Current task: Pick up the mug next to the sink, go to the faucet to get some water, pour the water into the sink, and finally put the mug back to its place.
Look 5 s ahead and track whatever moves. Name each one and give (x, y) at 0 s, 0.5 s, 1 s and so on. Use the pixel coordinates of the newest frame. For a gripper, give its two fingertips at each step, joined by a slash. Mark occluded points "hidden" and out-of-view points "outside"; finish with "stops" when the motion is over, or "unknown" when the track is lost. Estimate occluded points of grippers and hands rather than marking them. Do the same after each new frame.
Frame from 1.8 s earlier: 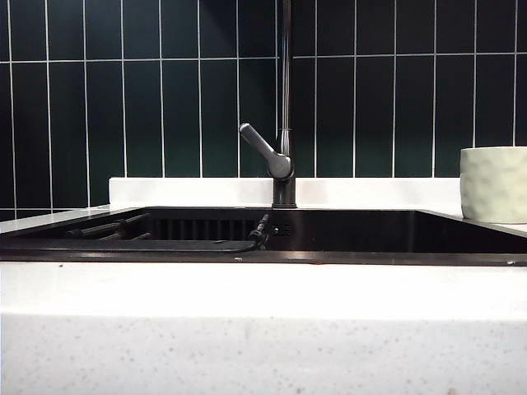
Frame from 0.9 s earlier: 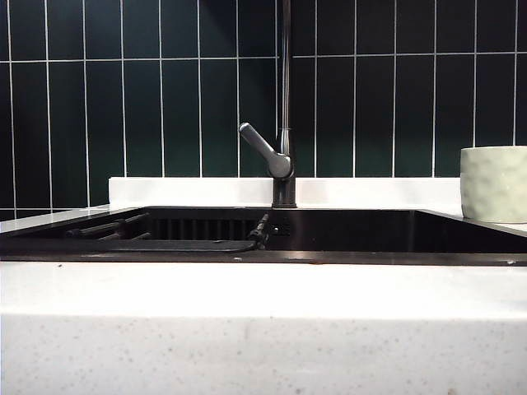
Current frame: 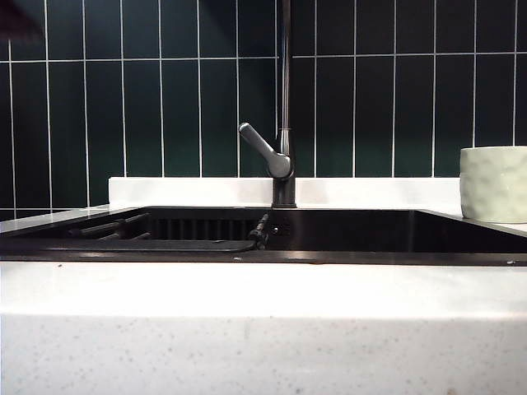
pale green dimpled mug: (500, 184) (500, 184) (500, 184) (500, 184) (500, 184) (500, 184) (501, 183) (501, 182) (499, 166) (495, 144) (474, 116)
robot's left gripper: (27, 32)/(38, 28) (55, 100)/(65, 98) (86, 99)/(95, 98) (112, 132)/(124, 130) (119, 133)/(136, 131) (134, 126)/(151, 123) (142, 143)/(158, 139) (144, 145)/(159, 141) (151, 145)/(166, 139) (158, 135)/(172, 129) (175, 108)/(187, 100)
robot's right gripper: outside outside outside outside outside outside outside outside outside outside (512, 98)/(516, 98)

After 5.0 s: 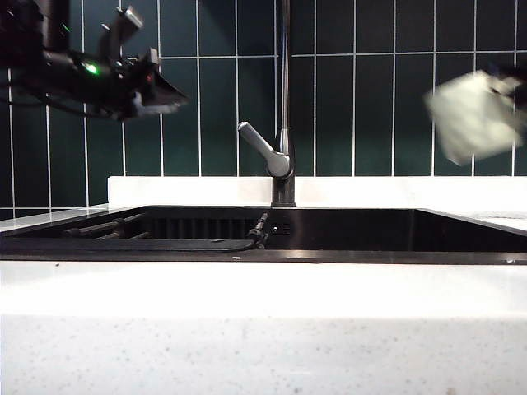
pale green dimpled mug: (473, 116) (393, 97) (329, 84) (315, 69) (301, 54) (292, 45) (292, 49) (292, 53) (294, 56) (315, 68) (353, 85)
robot's left gripper: (175, 108)/(187, 101) (210, 125)/(220, 118) (225, 128)/(236, 121) (237, 137)/(247, 130) (248, 129)/(258, 122) (255, 128)/(261, 118) (255, 127)/(262, 119) (249, 133)/(258, 126) (244, 135)/(257, 129) (216, 134)/(218, 133) (205, 28)/(207, 28)
robot's right gripper: (512, 98)/(516, 98) (420, 65)/(423, 66) (350, 81)/(353, 82) (331, 55)/(333, 56) (324, 48)/(327, 49) (319, 46)/(321, 48) (318, 53)/(321, 54) (319, 53)/(321, 55) (319, 55)/(322, 57) (332, 72)/(335, 73) (381, 69)/(384, 69)

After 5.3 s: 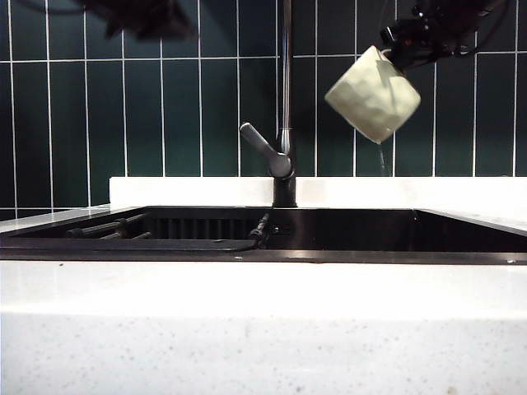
pale green dimpled mug: (373, 94) (404, 135) (401, 169) (391, 142) (433, 116) (493, 134) (500, 159) (503, 177) (510, 184) stops
robot's left gripper: (192, 38)/(194, 37) (119, 94)/(121, 92) (72, 54)/(74, 51) (71, 63)/(73, 61) (64, 92)/(67, 90) (45, 42)/(48, 39) (44, 40)/(47, 38) (43, 55)/(45, 52) (35, 41)/(38, 38) outside outside
robot's right gripper: (383, 72)/(385, 72) (378, 100)/(379, 98) (354, 133)/(353, 129) (354, 117)/(355, 115) (462, 60)/(465, 60) outside outside outside outside outside outside

